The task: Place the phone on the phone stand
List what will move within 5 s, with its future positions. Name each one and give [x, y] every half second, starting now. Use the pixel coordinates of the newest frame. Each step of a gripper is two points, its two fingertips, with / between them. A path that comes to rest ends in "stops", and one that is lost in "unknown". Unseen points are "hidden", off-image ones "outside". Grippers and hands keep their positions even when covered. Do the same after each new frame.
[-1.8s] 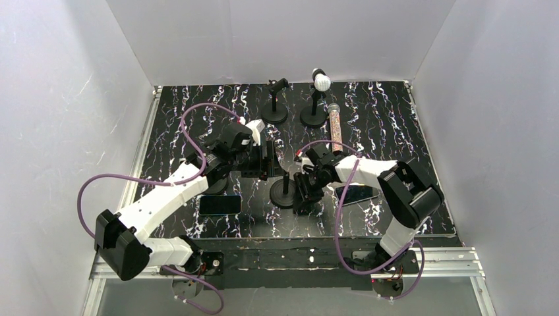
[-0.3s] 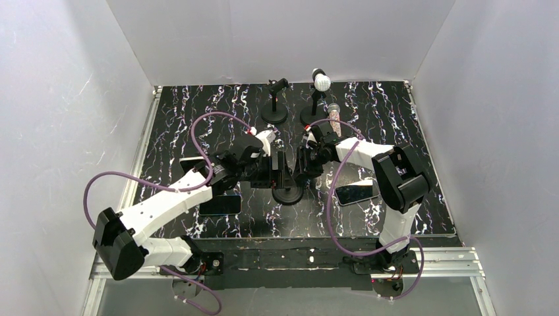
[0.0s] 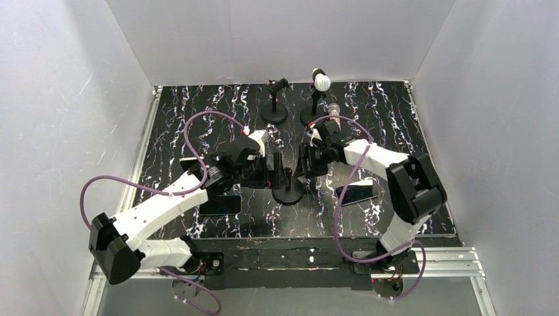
black round-base phone stand: [287, 187] [286, 187] [286, 187] [286, 187] [290, 185] [297, 180] [302, 174] stops
robot's left gripper: [265, 181]/[287, 182] [245, 166]/[269, 167] [238, 147]/[260, 146] [238, 153]/[259, 152] [237, 155]/[258, 154] [236, 156]/[258, 155] [237, 156]/[258, 155] [237, 156]/[258, 155] [250, 151]/[269, 152] [283, 165]/[295, 166] [292, 164]/[297, 165]
robot's right gripper: [294, 176]/[306, 177] [297, 177]/[312, 174] [276, 182]/[294, 176] [268, 187]/[285, 179] [281, 185]/[291, 180] [299, 181]/[310, 175] [309, 176]/[323, 170] [308, 178]/[329, 168] [311, 168]/[329, 166] [314, 167]/[323, 173] [313, 166]/[318, 171]

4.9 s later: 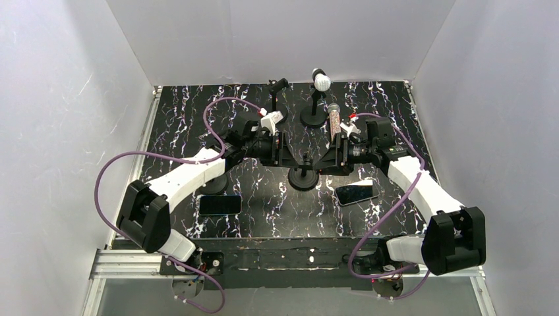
robot's left gripper: [290, 164]/[297, 165] [293, 164]/[296, 164] [291, 164]/[297, 164] [284, 154]/[300, 158] [270, 143]/[288, 152] [295, 126]/[312, 136] [348, 155]/[363, 172] [352, 174]/[364, 194] [348, 180]/[359, 201] [351, 185]/[358, 199] [352, 184]/[358, 199]
robot's right gripper: [313, 166]/[320, 172] [313, 165]/[316, 169] [313, 165]/[317, 168] [315, 159]/[323, 164] [328, 157]/[341, 163] [354, 163]/[367, 177] [373, 174]/[386, 192] [388, 180]/[394, 201] [387, 178]/[391, 198] [386, 175]/[390, 195] [386, 173]/[389, 192]

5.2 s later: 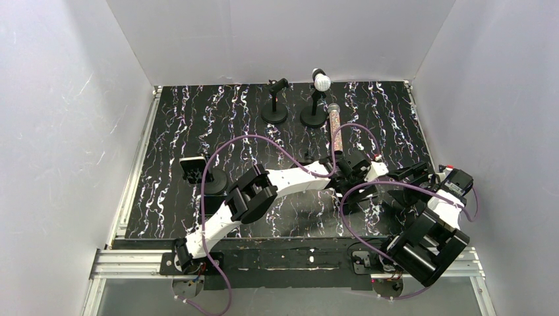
black smartphone with light edge: [356, 192] [363, 169] [363, 152] [357, 138] [345, 108] [318, 113] [293, 137] [289, 146] [290, 150] stops
robot's left gripper: [351, 184]/[358, 198] [357, 160]/[367, 174] [360, 142]/[371, 156] [349, 133]/[360, 146] [333, 100]/[347, 112] [299, 115]/[313, 128] [275, 138]/[291, 149] [275, 141]/[291, 151] [276, 149]/[291, 160] stops
robot's right gripper: [386, 171]/[389, 190] [386, 169]/[389, 187] [385, 169]/[388, 187] [385, 168]/[387, 184] [372, 167]/[377, 183] [360, 152]/[369, 165] [344, 144]/[354, 156] [323, 137]/[332, 145] [307, 127]/[313, 135] [295, 138]/[300, 145] [298, 143]/[299, 143]

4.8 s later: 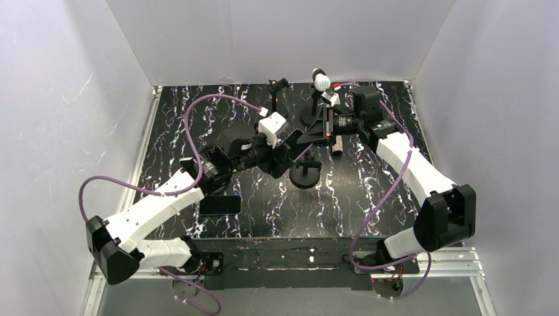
black smartphone with light edge: [290, 153] [291, 154] [292, 155] [293, 154] [293, 153] [286, 143] [285, 139] [285, 140] [285, 142] [298, 143] [324, 142]
robot's left gripper: [279, 148]/[292, 161] [276, 144]/[296, 160] [278, 135]/[289, 144] [289, 163]/[291, 166] [293, 168]/[293, 168] [288, 157]/[288, 157] [289, 153]/[289, 153] [290, 153]/[290, 153] [289, 150]/[292, 158] [278, 140]/[289, 150] [257, 133]/[277, 137]
robot's right gripper: [297, 141]/[298, 142] [299, 142]/[299, 143] [301, 144]/[302, 144] [303, 141]/[303, 140] [301, 136]/[305, 131] [303, 129]/[309, 126] [296, 129]/[295, 128] [293, 126]/[293, 126] [292, 126]/[292, 126] [293, 133]/[293, 132] [335, 126]/[335, 126]

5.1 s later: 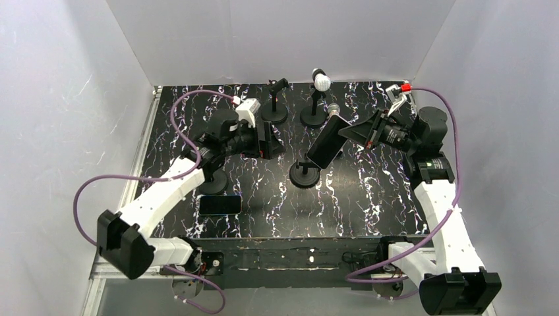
black smartphone with light edge: [329, 141] [333, 141] [334, 143] [333, 145] [331, 146] [330, 145] [329, 145] [323, 146] [316, 147] [310, 146] [306, 146]
black round-base phone stand: [305, 170] [305, 170] [305, 170] [304, 171] [303, 171] [300, 173] [297, 177] stops
robot's left gripper: [266, 146]/[285, 149] [287, 162]/[299, 165] [294, 168]/[300, 171] [293, 167]/[297, 169] [290, 166]/[292, 167] [282, 162]/[284, 163] [270, 163]/[287, 171] [260, 162]/[277, 170] [265, 161]/[276, 168] [271, 151]/[279, 158] [270, 156]/[277, 164]
robot's right gripper: [341, 130]/[341, 130] [345, 131]/[346, 130] [345, 133]/[347, 133] [343, 134]/[344, 134] [342, 135]/[343, 135] [341, 134]/[342, 134] [340, 134]/[341, 134] [339, 134]/[340, 134] [325, 135]/[326, 134] [319, 131]/[320, 130] [313, 134]/[314, 133]

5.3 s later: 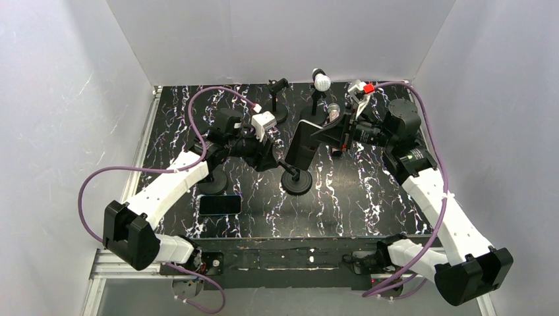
black smartphone with light edge: [303, 146] [301, 148] [300, 149] [298, 157] [291, 166] [277, 176] [277, 174] [278, 171] [279, 170] stops
robot's right gripper: [311, 134]/[312, 133] [307, 137]/[308, 135] [307, 137]/[308, 136] [306, 146]/[307, 144] [292, 163]/[292, 161] [278, 170]/[278, 168] [278, 170]/[277, 168] [279, 166]/[278, 164] [283, 166]/[282, 163] stops

